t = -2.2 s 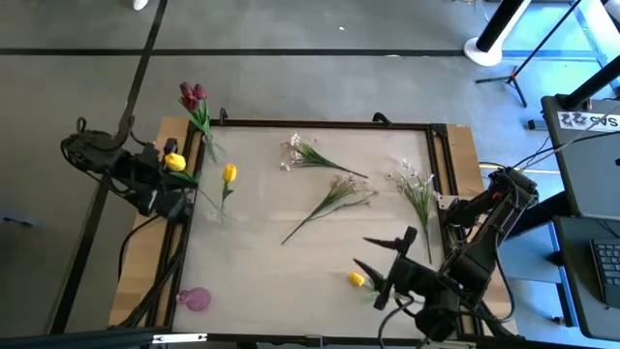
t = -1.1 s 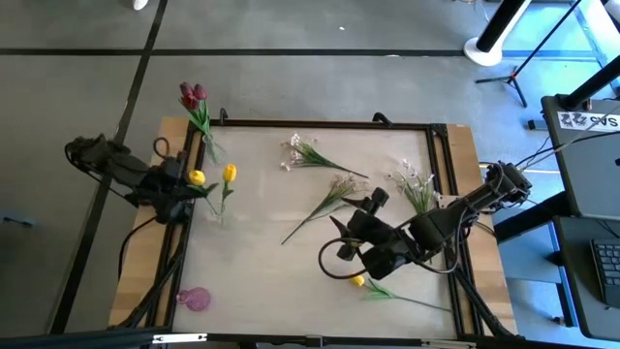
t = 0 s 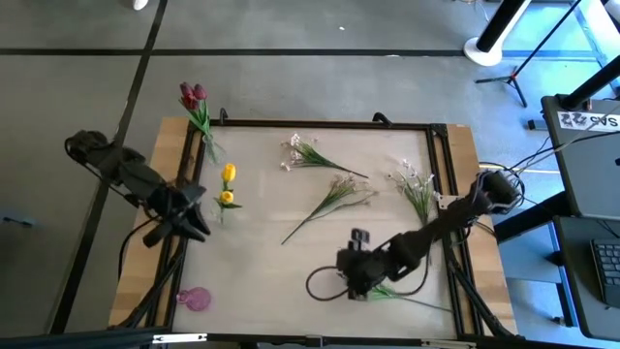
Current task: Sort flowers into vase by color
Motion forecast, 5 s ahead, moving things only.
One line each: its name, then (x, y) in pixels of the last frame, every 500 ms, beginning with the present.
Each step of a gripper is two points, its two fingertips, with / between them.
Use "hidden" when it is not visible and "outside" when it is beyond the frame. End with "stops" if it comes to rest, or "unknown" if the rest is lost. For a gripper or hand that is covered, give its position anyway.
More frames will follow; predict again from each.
yellow tulip: (386, 292) (386, 292) (382, 287) (344, 271) (280, 250) (266, 208) (266, 186) (266, 168) stops
robot's left gripper: (209, 235)/(204, 241) (206, 231)/(205, 237) (210, 224)/(210, 230) (211, 216)/(212, 223) (211, 217)/(211, 223) (208, 221)/(207, 227) (213, 197)/(213, 204) (217, 180)/(218, 188) (234, 165)/(236, 177) (263, 166)/(265, 178) (267, 169)/(268, 174)
robot's right gripper: (339, 274)/(341, 257) (365, 296)/(370, 281) (361, 282)/(362, 278) (316, 273)/(316, 273) (260, 251)/(260, 251) (265, 204)/(265, 203) (263, 180)/(263, 180) (270, 159)/(270, 159) (265, 166)/(265, 166) (260, 167)/(260, 166) (259, 167)/(259, 167)

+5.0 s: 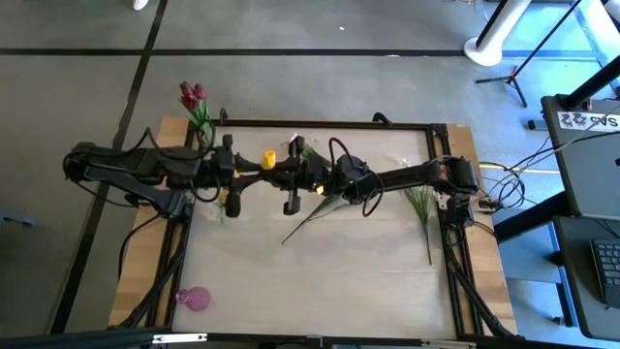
yellow tulip: (226, 201) (226, 201) (226, 201) (223, 204) (212, 211) (208, 213) (207, 214) (207, 214) (207, 214) (204, 213) (198, 210)
yellow tulip: (227, 184) (227, 184) (223, 180) (214, 181) (196, 204) (195, 206) (188, 211) (187, 211) (187, 210) stops
yellow tulip: (262, 170) (238, 163) (180, 143) (174, 157) (175, 164) (181, 155) (189, 152) (196, 158) (202, 164) (208, 173) (209, 180)
robot's left gripper: (267, 169)/(268, 174) (250, 166)/(251, 167) (184, 150)/(184, 151) (187, 167)/(187, 168) (181, 173)/(180, 173) (188, 164)/(188, 164) (201, 154)/(201, 154) (193, 154)/(193, 154) (203, 164)/(203, 164) (216, 180)/(216, 180) (217, 188)/(217, 189)
robot's right gripper: (259, 167)/(259, 167) (261, 175)/(263, 158) (262, 181)/(264, 161) stops

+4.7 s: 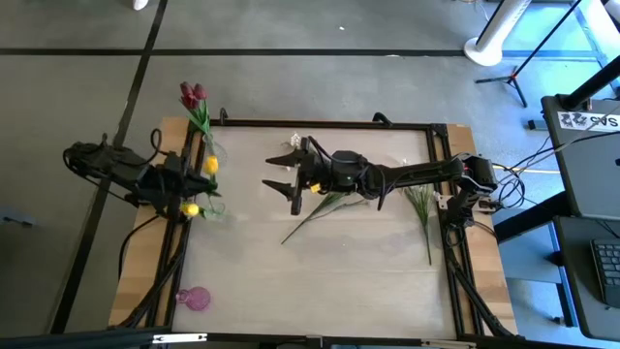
yellow tulip: (211, 178) (208, 180) (204, 191) (191, 187) (196, 190) (195, 194) (195, 197) (191, 199) (183, 199) stops
robot's left gripper: (217, 187)/(217, 187) (217, 187)/(217, 190) (210, 188)/(209, 196) (186, 177)/(183, 184) (200, 188)/(198, 195) (201, 205)/(201, 211) (192, 199)/(192, 205) (178, 188)/(176, 194) (212, 155)/(212, 164) (270, 167)/(273, 175) (297, 180)/(302, 190)
robot's right gripper: (262, 179)/(266, 160) (262, 181)/(266, 162) (263, 182)/(266, 163) (269, 186)/(272, 166) (272, 189)/(274, 170) (272, 189)/(275, 171) (274, 191)/(277, 172) (280, 192)/(282, 173) (287, 189)/(289, 170) (309, 195)/(312, 175) (337, 191)/(342, 173)

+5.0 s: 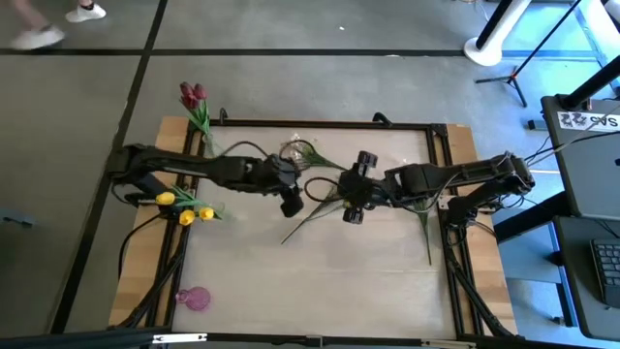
white blossom sprig: (335, 200) (335, 200) (335, 200) (334, 200) (331, 190) (318, 165) (285, 150) (232, 209) (195, 264) (162, 291) (238, 222)
robot's left gripper: (297, 180)/(302, 190) (311, 195)/(316, 204) (326, 196)/(331, 204) (324, 195)/(329, 203) (324, 196)/(326, 198) (327, 164)/(328, 164) (284, 156)/(284, 156) (207, 235)/(207, 235) (193, 265)/(193, 265) (172, 292)/(172, 292) (239, 229)/(239, 230)
robot's right gripper: (337, 191)/(342, 173) (354, 157)/(362, 141) (370, 169)/(378, 154) (367, 177)/(376, 163) (366, 170)/(376, 155) (360, 167)/(370, 151) (332, 181)/(335, 161) (276, 209)/(279, 189) (259, 250)/(259, 228) (259, 243)/(258, 221) (258, 245)/(257, 222)

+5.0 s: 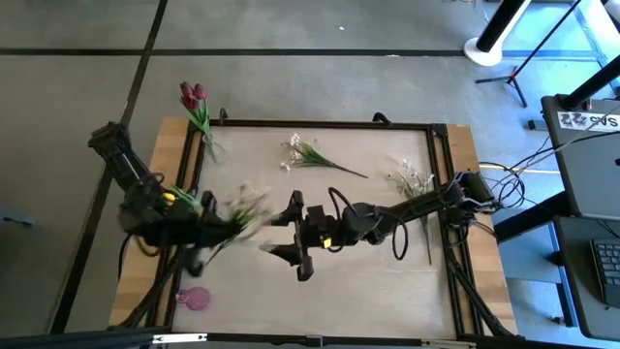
yellow tulip: (181, 199) (182, 199) (182, 199) (189, 201) (193, 203) (192, 202) (191, 201) (190, 200) (186, 199) (182, 198) (180, 198)
white blossom sprig: (238, 222) (248, 212) (257, 202) (254, 207) (253, 234) (251, 243) (248, 241) (246, 238) (195, 238) (144, 238) (109, 268)
robot's left gripper: (239, 229)/(239, 230) (247, 219)/(247, 220) (257, 212)/(257, 212) (264, 223)/(263, 229) (263, 241)/(261, 248) (265, 256)/(262, 264) (272, 243)/(269, 250) (272, 243)/(271, 243) (255, 257)/(255, 258) (207, 254)/(206, 255) (150, 288)/(149, 289)
robot's right gripper: (258, 245)/(257, 222) (254, 219)/(258, 200) (253, 208)/(254, 195) (253, 213)/(253, 212) (258, 242)/(258, 241) (260, 252)/(260, 252) (258, 243)/(258, 242) (258, 245)/(257, 233) (280, 265)/(276, 241) (278, 254)/(279, 231) (279, 246)/(282, 226)

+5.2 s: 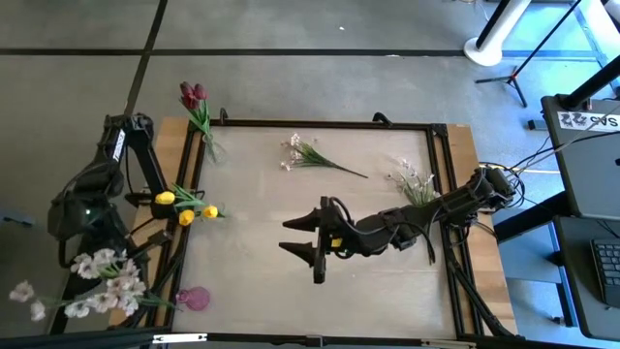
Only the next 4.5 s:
white blossom sprig: (104, 289) (120, 289) (130, 288) (138, 287) (141, 294) (150, 295) (159, 290) (164, 286) (171, 287) (177, 292)
robot's left gripper: (146, 298)/(146, 298) (155, 291)/(155, 291) (168, 292)/(167, 292) (167, 290)/(167, 290) (167, 289)/(160, 295) (159, 283)/(148, 291) (150, 271)/(139, 281) (148, 247)/(139, 254) (185, 136)/(179, 144) (185, 130)/(180, 138)
robot's right gripper: (279, 245)/(283, 226) (279, 242)/(283, 224) (279, 242)/(283, 224) (279, 242)/(283, 224) (279, 242)/(283, 224) (279, 242)/(284, 224) (279, 239)/(285, 221) (283, 189)/(292, 177) (312, 166)/(320, 155) (319, 171)/(325, 162)

